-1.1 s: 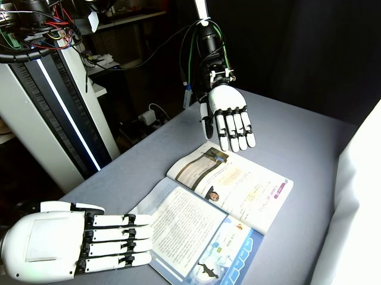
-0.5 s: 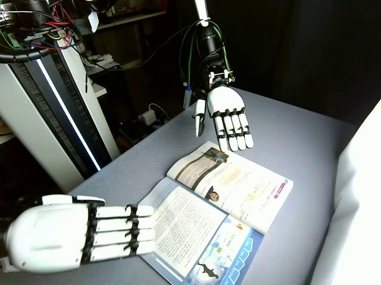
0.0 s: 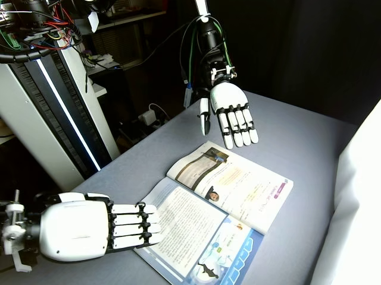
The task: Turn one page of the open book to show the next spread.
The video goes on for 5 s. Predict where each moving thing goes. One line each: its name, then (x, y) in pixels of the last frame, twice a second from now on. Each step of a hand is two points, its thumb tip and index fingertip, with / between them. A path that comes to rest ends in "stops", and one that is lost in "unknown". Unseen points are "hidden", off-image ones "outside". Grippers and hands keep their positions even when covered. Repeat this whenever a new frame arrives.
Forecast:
printed book page: (192, 235) (192, 235) (192, 235) (198, 232) (207, 225) (219, 210) (227, 192) (231, 181) (231, 179) (230, 178) (230, 184)
left white robot hand: (110, 198)/(156, 209) (110, 204)/(152, 217) (109, 208)/(152, 221) (118, 203)/(160, 216) (130, 196)/(173, 208) (149, 177)/(191, 184) (167, 145)/(210, 142) (170, 110)/(215, 97) (146, 100)/(193, 79) (136, 129)/(188, 122) (119, 174)/(170, 190)
right white robot hand: (205, 134)/(230, 148) (211, 131)/(235, 142) (211, 131)/(236, 141) (211, 130)/(236, 140) (212, 130)/(237, 139) (213, 129)/(239, 139) (213, 129)/(238, 140) (211, 131)/(237, 142) (210, 131)/(238, 142) (213, 129)/(239, 138) (209, 126)/(237, 133)

